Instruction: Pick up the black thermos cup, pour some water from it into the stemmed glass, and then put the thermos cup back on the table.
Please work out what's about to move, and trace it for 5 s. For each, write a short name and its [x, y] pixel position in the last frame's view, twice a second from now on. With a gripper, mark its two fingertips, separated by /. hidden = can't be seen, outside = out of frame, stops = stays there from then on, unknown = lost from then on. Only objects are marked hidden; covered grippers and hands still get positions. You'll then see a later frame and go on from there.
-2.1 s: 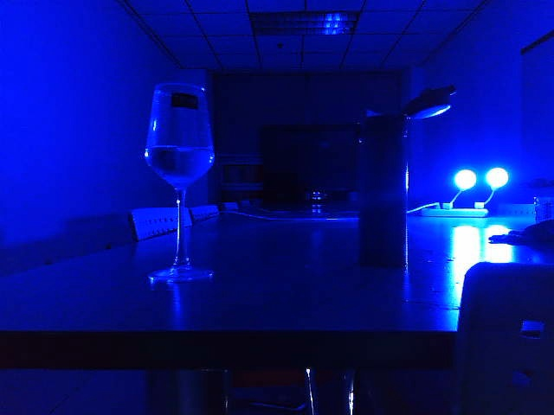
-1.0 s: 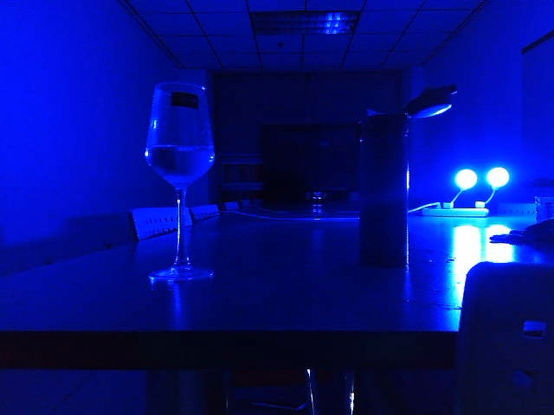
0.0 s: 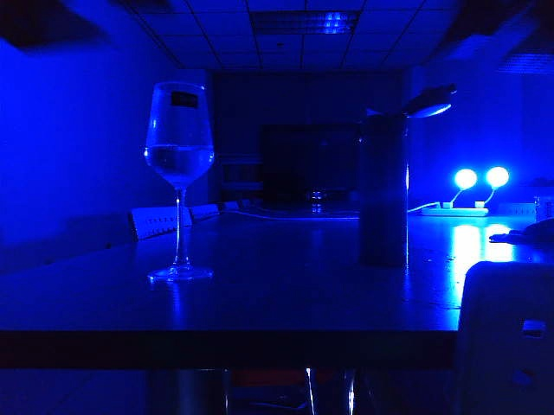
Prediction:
black thermos cup: [386, 185] [383, 185] [381, 185] [386, 185] [393, 184] [391, 183] [377, 137] [368, 96] [337, 72] [307, 66] [284, 87]
robot's left gripper: [115, 38]/[169, 9] [167, 67]/[226, 50] [168, 85]/[227, 72] [166, 96]/[225, 84] [164, 105]/[224, 95] [164, 105]/[224, 94] [159, 97]/[219, 87] [117, 75]/[181, 82] [100, 40]/[163, 44] [109, 59]/[171, 57] [102, 86]/[162, 85]
robot's right gripper: [436, 44]/[500, 56] [372, 151]/[431, 156] [344, 174]/[397, 173] [360, 177]/[416, 174] [360, 178]/[416, 176] [368, 180]/[407, 179] [355, 153]/[394, 147] [342, 83]/[379, 80] [300, 52]/[333, 46] [277, 46]/[307, 36] [262, 87]/[285, 67]

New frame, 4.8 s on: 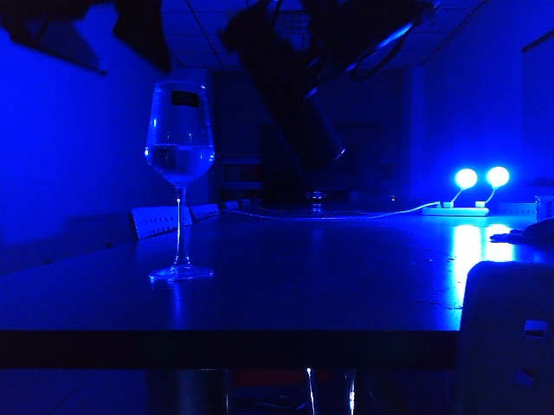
black thermos cup: [287, 89] [280, 85] [268, 80] [265, 78] [267, 77] [268, 75] [268, 73] [268, 68] stops
robot's left gripper: [107, 74]/[169, 72] [110, 98]/[170, 96] [114, 97]/[173, 95] [112, 101]/[171, 100] [115, 103]/[174, 102] [107, 108]/[165, 107] [111, 111]/[168, 108] [111, 116]/[168, 112] stops
robot's right gripper: [262, 84]/[287, 69] [262, 88]/[282, 63] [245, 86]/[258, 54] [253, 90]/[263, 54] [256, 94]/[264, 57] [257, 95]/[260, 55] [258, 95]/[259, 54] [257, 86]/[255, 43] stops

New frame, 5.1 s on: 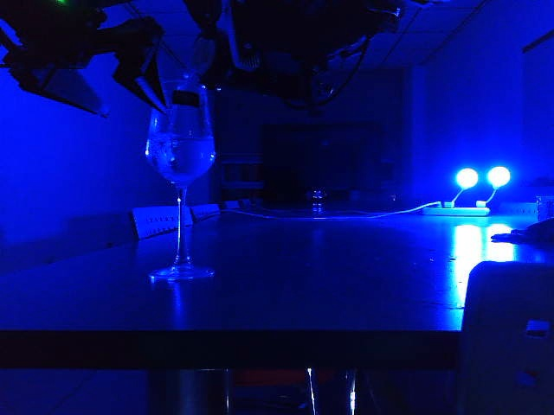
black thermos cup: [267, 65] [267, 63] [267, 63] [267, 62] [267, 62] [267, 61] [263, 66] [280, 48] [325, 29] [397, 41] [413, 96]
robot's left gripper: [111, 116]/[168, 112] [111, 116]/[168, 113] [110, 118]/[167, 115] [110, 118]/[167, 115] [110, 119]/[167, 116] [110, 119]/[167, 116] [110, 120]/[167, 116] [111, 120]/[167, 116] [140, 112]/[195, 99] [165, 97]/[219, 81] [180, 88]/[232, 69]
robot's right gripper: [256, 85]/[252, 41] [254, 82]/[251, 37] [254, 81]/[251, 37] [254, 81]/[251, 37] [254, 81]/[251, 37] [254, 81]/[251, 37] [251, 80]/[257, 40] [246, 24]/[278, 9] outside [375, 15]/[417, 13] [387, 74]/[430, 73]

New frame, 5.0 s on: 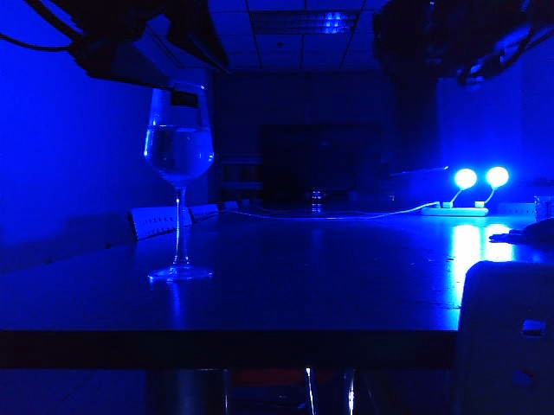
black thermos cup: [414, 93] [400, 138] [393, 173] [392, 185] stops
robot's left gripper: [179, 88]/[231, 69] [183, 90]/[235, 72] [184, 95]/[235, 80] [186, 106]/[237, 91] [186, 106]/[237, 91] [182, 99]/[234, 83] [131, 19]/outside outside outside outside outside/[35, 61]
robot's right gripper: [386, 71]/[429, 70] [376, 143]/[415, 142] [370, 170]/[408, 170] [369, 177]/[406, 178] [361, 175]/[414, 177] [371, 156]/[427, 158] [409, 54]/[471, 61] outside outside outside outside

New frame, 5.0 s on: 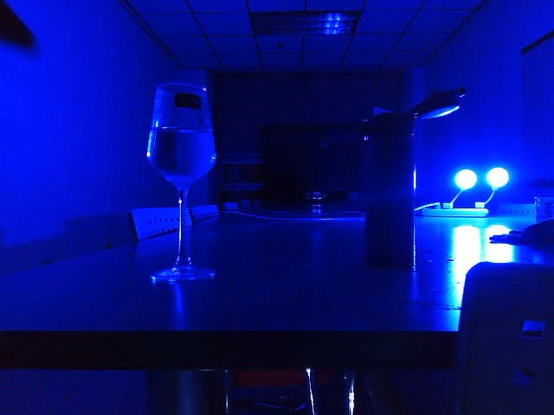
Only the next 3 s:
robot's left gripper: outside/[29, 49] [16, 176]/[22, 172] [7, 245]/[7, 245] outside outside outside outside

